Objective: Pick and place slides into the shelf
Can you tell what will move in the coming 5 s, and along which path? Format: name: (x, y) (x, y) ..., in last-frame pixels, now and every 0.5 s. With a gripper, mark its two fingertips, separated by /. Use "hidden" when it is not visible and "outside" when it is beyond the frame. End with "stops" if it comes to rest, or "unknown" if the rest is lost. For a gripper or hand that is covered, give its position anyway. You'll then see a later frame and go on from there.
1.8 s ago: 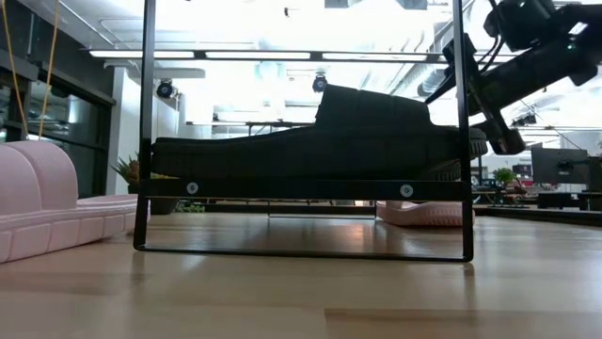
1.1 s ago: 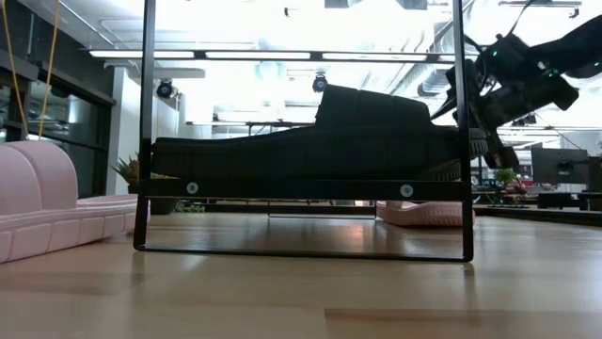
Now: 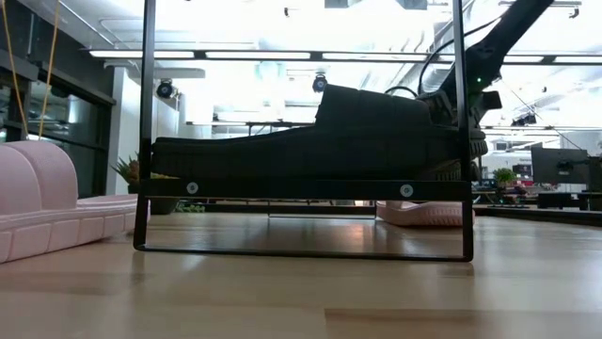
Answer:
pink slide: (423, 203) (423, 203) (423, 203) (427, 203) (427, 203) (426, 203) (426, 203) (424, 200) (429, 193) (434, 187) (436, 181)
robot's right gripper: (420, 156)/(432, 180) (418, 159)/(429, 183) (416, 161)/(426, 185) (428, 173)/(438, 195) (436, 190)/(446, 209) (430, 195)/(436, 205) (429, 197)/(433, 203) (429, 198)/(429, 198) (440, 190)/(440, 191) (437, 175)/(437, 175) (419, 165)/(419, 165)

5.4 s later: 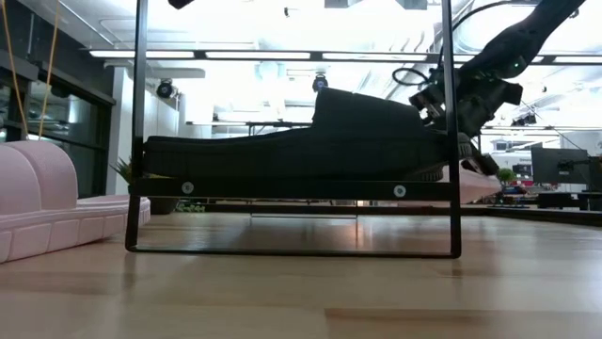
pink slide: (435, 179) (422, 144) (410, 117) (405, 105) (397, 100) (378, 94) (337, 97) (313, 108) (302, 121) (298, 125) (299, 128)
robot's right gripper: (422, 165)/(422, 165) (402, 120)/(402, 120) (388, 93)/(388, 93) (385, 84)/(385, 84) (385, 78)/(385, 78) (368, 65)/(368, 65) (323, 66)/(323, 66) (308, 87)/(308, 87) (297, 106)/(297, 106) (293, 108)/(293, 108) (295, 112)/(295, 112)

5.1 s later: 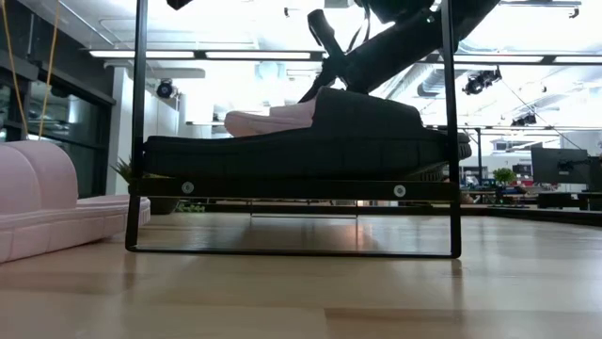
pink slide: (299, 128) (293, 135) (287, 137) (283, 139) (279, 141) hidden hidden hidden hidden hidden hidden
black metal shoe rack: (294, 151) (294, 151) (294, 151) (294, 151) (294, 151) (294, 151) (294, 151) (294, 151) (288, 151) (268, 153) (268, 153)
black slide: (313, 144) (313, 144) (313, 144) (313, 144) (313, 144) (313, 144) (313, 144) (313, 144) (308, 141) (293, 132) (293, 132)
robot's right gripper: (296, 112)/(296, 112) (283, 122)/(283, 122) (283, 125)/(283, 125) (281, 121)/(287, 131) (291, 123)/(302, 138) (315, 112)/(326, 125) (337, 140)/(349, 150) (349, 161)/(361, 168) (350, 174)/(363, 182) (354, 175)/(367, 183) (344, 158)/(355, 166)

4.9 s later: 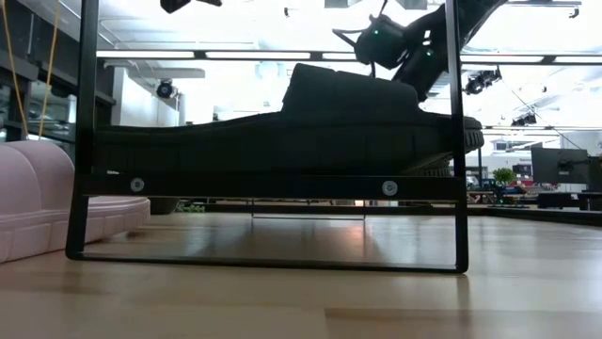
robot's left gripper: outside outside outside outside outside outside outside outside (14, 35)/outside (2, 106)/outside (1, 123)/outside
robot's right gripper: (346, 162)/(357, 170) (322, 122)/(331, 134) (301, 78)/(306, 93) (298, 72)/(303, 87) (297, 64)/(302, 80) (298, 55)/(302, 72) (300, 50)/(303, 68) (300, 51)/(304, 70) (298, 48)/(302, 67) (300, 50)/(304, 70) (301, 54)/(306, 73)

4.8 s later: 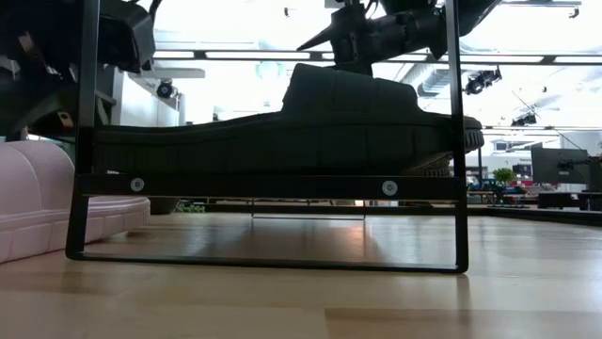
pink slide: (56, 205) (56, 205) (53, 204) (51, 204) (42, 204) (34, 204) (26, 196) (18, 167) (29, 60) hidden hidden
robot's right gripper: (300, 51)/(305, 71) (301, 53)/(306, 72) (302, 51)/(307, 71) (302, 51)/(307, 71) (302, 51)/(307, 71) (302, 52)/(307, 71) (302, 52)/(307, 71) (302, 53)/(307, 73) (307, 56)/(311, 75) (295, 9)/(296, 29) outside/(292, 17)

